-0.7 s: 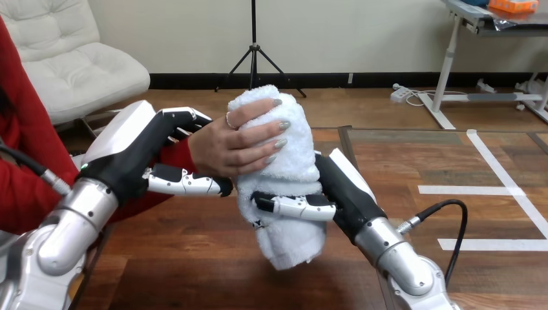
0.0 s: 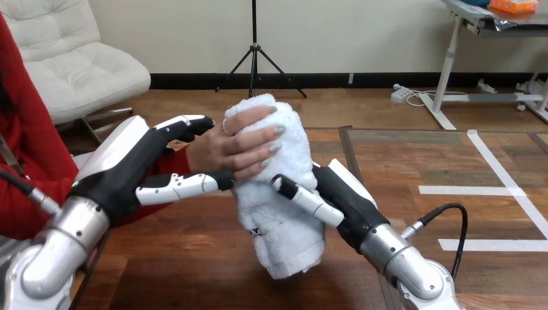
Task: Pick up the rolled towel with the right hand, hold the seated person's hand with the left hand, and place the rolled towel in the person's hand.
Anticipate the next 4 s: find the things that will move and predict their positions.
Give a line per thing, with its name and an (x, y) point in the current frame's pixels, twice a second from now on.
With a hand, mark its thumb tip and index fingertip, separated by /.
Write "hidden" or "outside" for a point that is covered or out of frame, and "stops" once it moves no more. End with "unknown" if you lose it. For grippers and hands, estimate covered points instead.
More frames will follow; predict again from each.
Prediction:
white rolled towel: (276, 186) (269, 196) (260, 205) (246, 212) (231, 211) (212, 209) (199, 207) (190, 205) (180, 203)
left robot hand: (232, 179)/(213, 123) (219, 171)/(206, 121) (212, 174)/(200, 122) (208, 196)/(184, 130) (206, 225)/(177, 147) (206, 247)/(196, 170) (204, 251)/(208, 178) (200, 243)/(214, 178) (196, 235)/(221, 177)
right robot hand: (274, 180)/(286, 154) (297, 181)/(286, 154) (319, 183)/(294, 154) (357, 186)/(319, 156) (393, 195)/(344, 164) (415, 212)/(352, 177) (425, 219)/(354, 184) (426, 219)/(352, 186) (428, 218)/(350, 188)
human hand with ring on the right: (239, 121)/(277, 109) (227, 134)/(260, 122) (215, 145)/(246, 133) (195, 153)/(225, 142) (172, 155)/(199, 143) (148, 158)/(170, 145) (134, 161)/(155, 150) (127, 165)/(149, 155) (120, 168)/(143, 161)

